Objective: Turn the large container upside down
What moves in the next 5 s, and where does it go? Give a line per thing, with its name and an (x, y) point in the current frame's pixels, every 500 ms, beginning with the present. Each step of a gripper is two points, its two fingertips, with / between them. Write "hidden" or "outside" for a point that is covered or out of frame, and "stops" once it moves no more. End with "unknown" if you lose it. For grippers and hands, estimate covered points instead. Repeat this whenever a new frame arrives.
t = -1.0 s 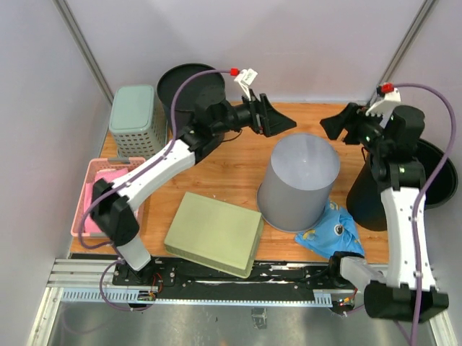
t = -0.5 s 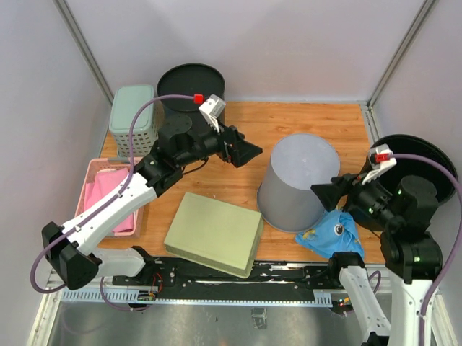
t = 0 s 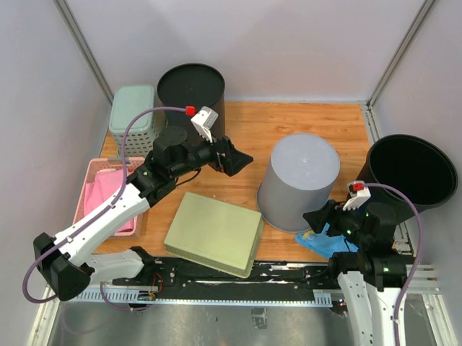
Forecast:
large black bin: (401, 180) (401, 180) (401, 180) (401, 180) (400, 180) (392, 178) (380, 168) (368, 158) (361, 157) (357, 151) (352, 135)
gray bin: (298, 183) (287, 154) (275, 121) stops
blue printed cloth: (331, 231) (314, 211) (296, 188) stops
robot's left gripper: (234, 146)/(252, 157) (221, 162)/(240, 171) (218, 168)/(237, 175) (241, 173)/(261, 186) (259, 194)/(277, 211) (259, 192)/(277, 210) (254, 185)/(274, 203) (253, 184)/(273, 202) (257, 185)/(277, 203) stops
robot's right gripper: (305, 214)/(319, 213) (291, 177)/(303, 180) (270, 135)/(285, 139) (335, 122)/(360, 125) (360, 152)/(382, 155) (358, 151)/(371, 153) (362, 137)/(363, 137) (366, 130)/(366, 131) (366, 167)/(367, 169) (359, 161)/(359, 162) (351, 130)/(351, 130)

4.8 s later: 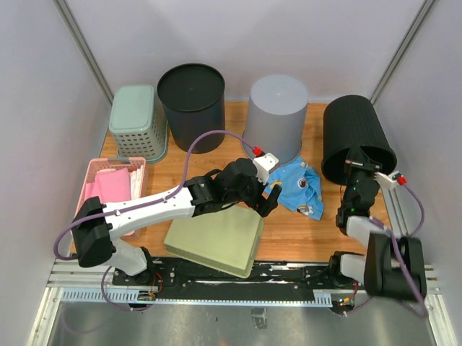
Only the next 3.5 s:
large black bin: (357, 141) (345, 126) (337, 116) (340, 120) (348, 132) (341, 130) stops
robot's left gripper: (258, 186)/(277, 204) (258, 186)/(277, 204) (257, 187)/(276, 205) (257, 189)/(276, 207) (257, 190)/(276, 208) (255, 187)/(274, 205) (237, 169)/(260, 184) (205, 149)/(231, 154)
robot's right gripper: (355, 143)/(354, 143) (346, 116)/(346, 117) (344, 129)/(344, 129) (345, 159)/(345, 160) (342, 172)/(342, 174) (349, 168)/(348, 177) (338, 157)/(344, 166) (362, 172)/(380, 184)

